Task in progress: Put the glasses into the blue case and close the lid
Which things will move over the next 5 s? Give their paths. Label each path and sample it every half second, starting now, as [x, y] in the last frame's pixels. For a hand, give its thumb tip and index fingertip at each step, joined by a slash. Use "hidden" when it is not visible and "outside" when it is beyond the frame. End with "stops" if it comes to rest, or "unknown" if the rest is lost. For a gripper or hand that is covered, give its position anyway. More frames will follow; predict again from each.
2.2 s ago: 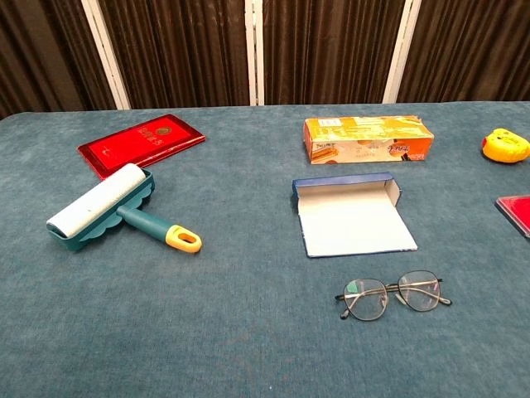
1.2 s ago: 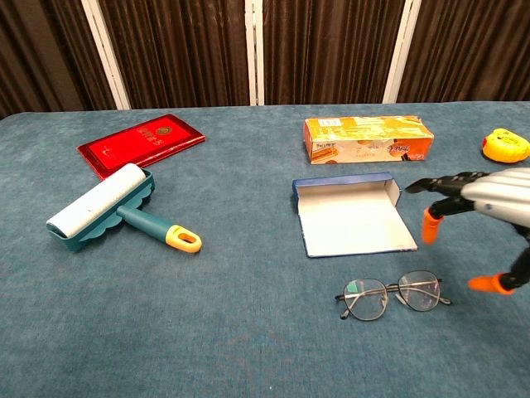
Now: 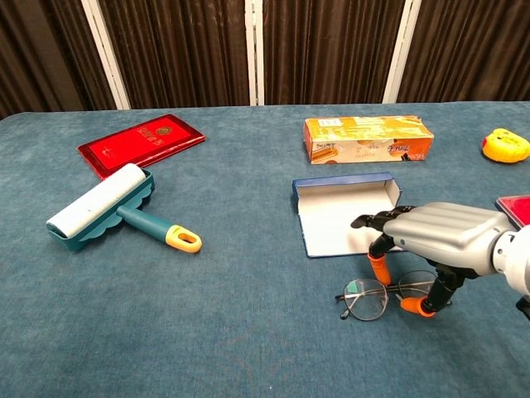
thin-framed glasses: [393, 295] [397, 294] [394, 280] [382, 240] [366, 211] [356, 200] [352, 200] [349, 202] [351, 201] [356, 198] [360, 194]
five-fingered robot hand: [403, 304]/[387, 283] [401, 300]/[396, 288] [395, 284]/[395, 278] [382, 242]/[382, 237] [364, 212]/[365, 208] [353, 200]/[354, 194] [347, 205]/[336, 169] [343, 216]/[316, 142] [332, 213]/[309, 142] [340, 205]/[319, 135] [356, 204]/[331, 135]

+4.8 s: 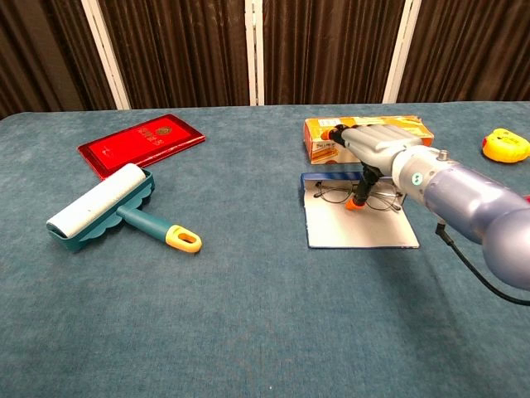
five-fingered robot hand: [348, 206]/[323, 136] [369, 201]/[344, 133] [369, 197]/[344, 128] [385, 192]/[359, 126] [375, 186]/[352, 118] [389, 196]/[352, 120] [404, 232]/[352, 155] [388, 245]/[336, 171] [388, 244]/[338, 171] [387, 245]/[339, 172] [386, 247]/[338, 180]

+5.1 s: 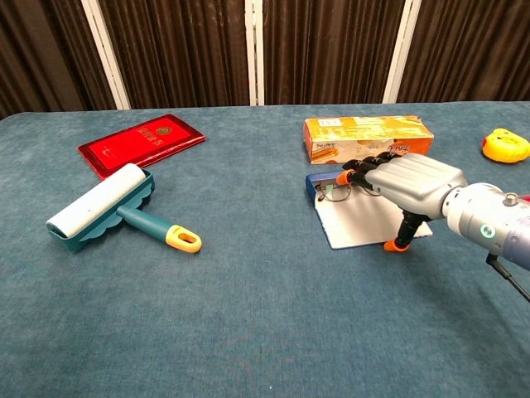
thin-framed glasses: [357, 187] [354, 185] [351, 179] [349, 177] [357, 188] [386, 221] hidden hidden hidden hidden hidden
blue glasses case: [367, 206] [364, 201] [359, 191] [355, 185] [361, 193] [392, 225] [400, 245] [399, 247] [399, 247] [400, 249] [401, 251]
five-fingered robot hand: [386, 247]/[338, 181] [382, 240]/[345, 192] [376, 222]/[351, 196] [371, 213]/[349, 191] [375, 206]/[368, 198] [415, 220]/[403, 212] [413, 231]/[399, 224] [414, 241]/[340, 181] [427, 256]/[346, 190] [432, 271]/[361, 218] [418, 270]/[369, 232]

